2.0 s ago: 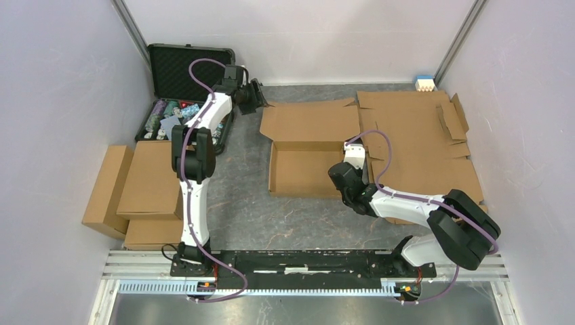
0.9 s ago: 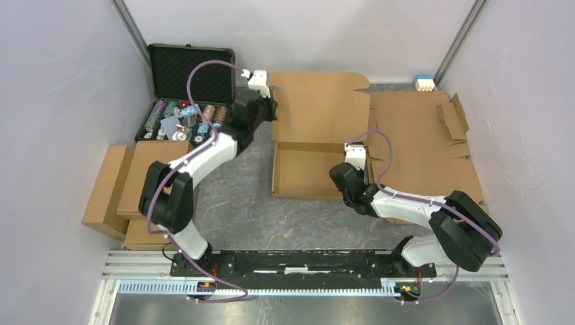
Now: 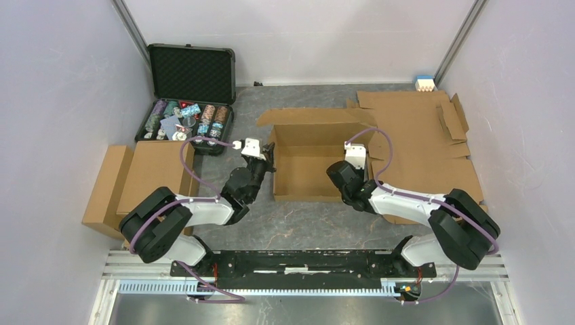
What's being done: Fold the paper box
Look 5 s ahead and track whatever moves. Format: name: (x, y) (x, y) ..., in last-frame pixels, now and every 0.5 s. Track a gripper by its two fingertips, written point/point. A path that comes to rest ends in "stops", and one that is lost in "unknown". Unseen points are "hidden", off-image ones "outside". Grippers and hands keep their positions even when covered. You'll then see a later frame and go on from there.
brown cardboard box: (317, 154) (320, 157) (322, 158) (322, 158) (322, 157) (323, 157) (323, 157) (326, 156) (326, 155) (324, 159) (325, 167)
robot's left gripper: (274, 142)/(274, 142) (278, 145)/(278, 145) (279, 144)/(279, 144) (280, 144)/(280, 144) (281, 144)/(281, 144) (282, 144)/(282, 144) (282, 143)/(282, 143) (284, 143)/(284, 143) (288, 141)/(288, 141) (289, 141)/(289, 141) (291, 157)/(291, 157)
robot's right gripper: (350, 176)/(352, 176) (349, 174)/(356, 174) (349, 179)/(372, 179) (362, 161)/(388, 160) (373, 140)/(401, 137) (361, 139)/(372, 136) (359, 141)/(370, 139) (366, 136)/(369, 136) (367, 138)/(367, 138) (364, 144)/(365, 144) (365, 160)/(365, 160)

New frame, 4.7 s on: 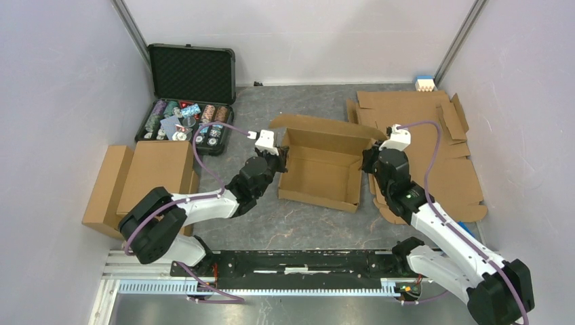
brown cardboard box: (323, 162) (327, 171) (327, 180) (325, 182) (325, 182) (319, 178) (316, 177) stops
robot's left gripper: (289, 147)/(289, 147) (290, 163)/(290, 163) (269, 180)/(287, 185) (264, 182)/(282, 187) (294, 173)/(306, 184) (302, 185)/(302, 185) (302, 199)/(302, 199) (295, 204)/(305, 214) (289, 169)/(300, 176) (269, 184)/(280, 187) (265, 184)/(274, 184)
robot's right gripper: (364, 151)/(365, 151) (364, 167)/(364, 167) (362, 174)/(362, 174) (361, 176)/(361, 176) (359, 178)/(359, 178) (350, 188)/(368, 182) (352, 183)/(373, 176) (347, 170)/(368, 164) (349, 178)/(358, 177) (350, 172)/(361, 171) (345, 168)/(353, 167)

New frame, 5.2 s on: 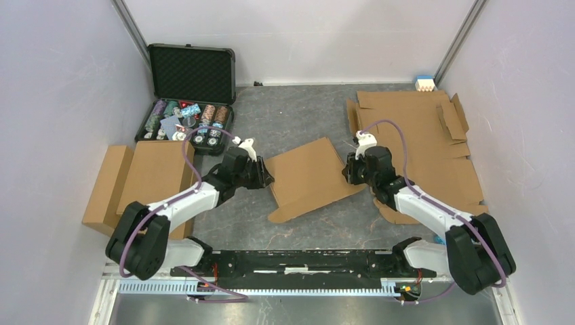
brown cardboard box: (311, 178) (309, 172) (306, 171) (306, 171) (304, 175) (302, 180) (302, 179) (307, 175) (317, 171) (325, 170) (334, 168)
robot's left gripper: (267, 179)/(273, 179) (274, 146)/(287, 146) (252, 148)/(261, 148) (260, 196)/(260, 196) (268, 203)/(268, 203) (272, 202)/(272, 202) (280, 204)/(280, 204) (298, 195)/(298, 195) (309, 187)/(309, 187) (315, 182)/(315, 182) (333, 170)/(333, 170)
robot's right gripper: (342, 171)/(347, 170) (331, 194)/(342, 189) (331, 161)/(350, 154) (324, 143)/(338, 140) (330, 146)/(336, 145) (333, 161)/(335, 161) (333, 160)/(335, 160) (336, 157)/(338, 157) (343, 153)/(345, 153) (347, 163)/(350, 163) (344, 177)/(348, 177)

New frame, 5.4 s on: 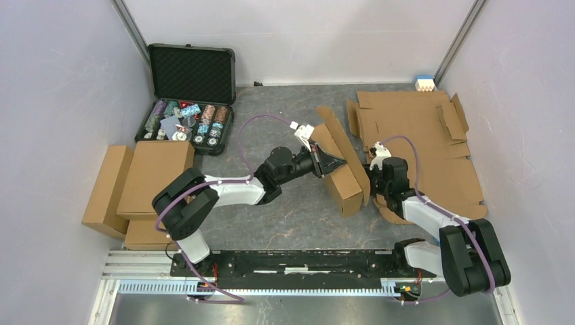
brown cardboard box: (342, 166) (345, 165) (344, 165) (332, 166) (322, 168) (317, 169) stops
robot's left gripper: (345, 161)/(345, 161) (334, 162)/(342, 165) (301, 163)/(315, 167) (304, 170)/(318, 174) (310, 179)/(318, 182) (298, 190)/(308, 194) (305, 194)/(323, 200) (304, 196)/(323, 200) (303, 191)/(323, 195) (305, 191)/(323, 194) (297, 189)/(318, 193)
robot's right gripper: (348, 184)/(355, 183) (352, 182)/(360, 182) (350, 183)/(358, 182) (333, 181)/(340, 179) (321, 180)/(327, 177) stops

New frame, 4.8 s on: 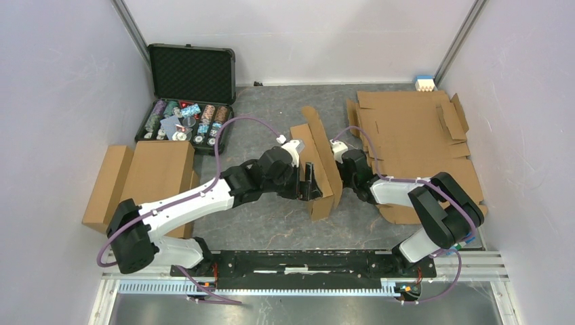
brown cardboard box: (316, 167) (316, 166) (315, 166) (315, 166) (315, 167) (317, 171) (319, 176) (322, 181) (324, 184) stops
robot's left gripper: (301, 191)/(320, 194) (286, 181)/(309, 184) (269, 161)/(289, 160) (277, 169)/(292, 168) (289, 177)/(302, 177) (300, 185)/(313, 186) (294, 182)/(308, 183) (266, 159)/(282, 159) (272, 134)/(288, 143) (281, 132)/(292, 139) (287, 140)/(288, 141)
robot's right gripper: (319, 183)/(325, 180) (325, 182)/(332, 179) (343, 162)/(356, 159) (330, 147)/(350, 139) (303, 167)/(326, 157) (310, 175)/(334, 161) (317, 177)/(336, 163) (326, 189)/(340, 173) (330, 194)/(344, 173) stops

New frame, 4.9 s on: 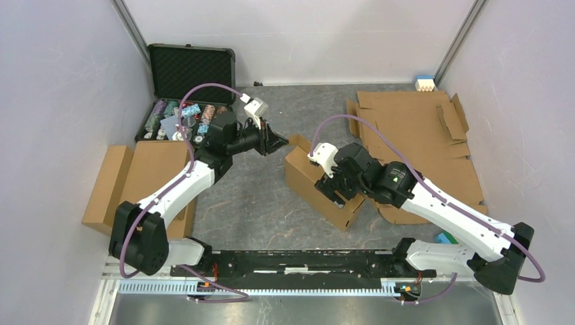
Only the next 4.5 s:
robot's left gripper: (286, 139)/(288, 141) (292, 146)/(292, 146) (292, 147)/(292, 147) (290, 149)/(290, 149) (284, 154)/(289, 156) (272, 140)/(289, 150) (290, 141)/(293, 143) (293, 147)/(293, 147) (294, 150)/(294, 150) (291, 152)/(296, 155)

